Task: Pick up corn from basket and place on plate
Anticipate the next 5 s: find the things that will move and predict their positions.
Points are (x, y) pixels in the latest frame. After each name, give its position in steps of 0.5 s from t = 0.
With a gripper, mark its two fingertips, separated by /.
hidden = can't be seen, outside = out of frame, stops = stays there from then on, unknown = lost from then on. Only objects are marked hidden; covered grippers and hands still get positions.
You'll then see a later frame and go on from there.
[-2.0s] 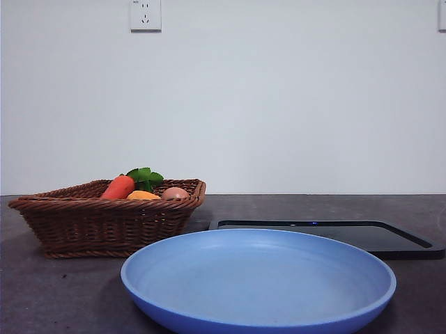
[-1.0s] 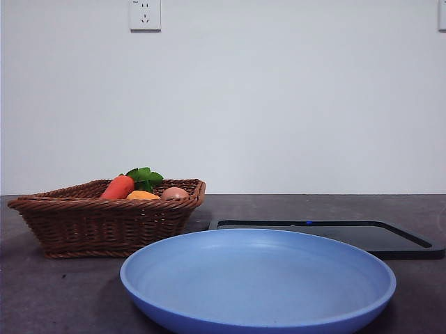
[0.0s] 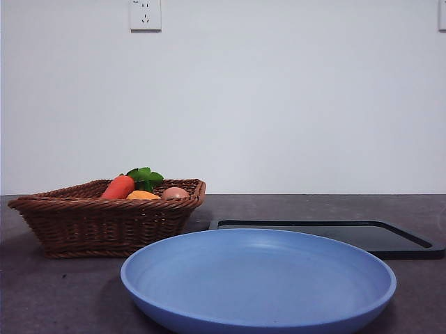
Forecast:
blue plate: (259, 283) (259, 283) (259, 283) (259, 283) (252, 282) (273, 241) (335, 103) (366, 49) (360, 62) (321, 107) (271, 153)
orange-yellow corn cob: (142, 205) (142, 205) (142, 205) (142, 205) (142, 205) (142, 205) (142, 205) (141, 205) (138, 175) (167, 109) (231, 97)
left gripper: outside outside outside outside outside (9, 114)/(56, 54) (78, 174)/(133, 145) (120, 208)/(168, 195) (117, 186)/(158, 178) (144, 117)/(193, 111) (202, 104)/(265, 98)
right gripper: outside outside (413, 100)/(444, 124) (346, 206)/(382, 230) (340, 266)/(349, 270) (352, 210)/(360, 215) (396, 117)/(404, 123) outside outside (402, 91)/(410, 96) (347, 147)/(354, 151)

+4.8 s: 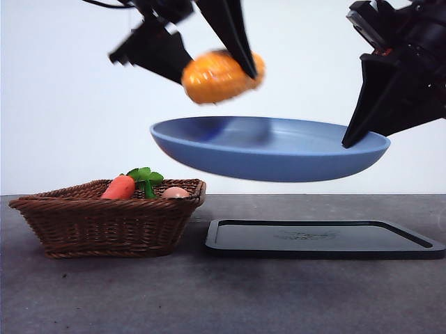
blue plate: (270, 148) (274, 161) (272, 151) (285, 157) (298, 190) (308, 223) (309, 226) stops
orange-yellow corn cob: (223, 77) (244, 133) (249, 130) (265, 136) (280, 174) (294, 211) stops
left gripper: (193, 85)/(254, 77) (217, 136)/(283, 135) (216, 128)/(287, 116) (229, 68)/(290, 33) (231, 53)/(290, 13) (231, 52)/(289, 11) (231, 52)/(289, 12) (230, 53)/(289, 13) (254, 36)/(314, 0) outside outside
right gripper: (346, 146)/(353, 150) (349, 150)/(356, 153) (347, 148)/(354, 151) (359, 154)/(366, 158) (364, 188)/(371, 191) (367, 220)/(374, 223) (363, 202)/(386, 215) (402, 79)/(428, 99) outside outside outside

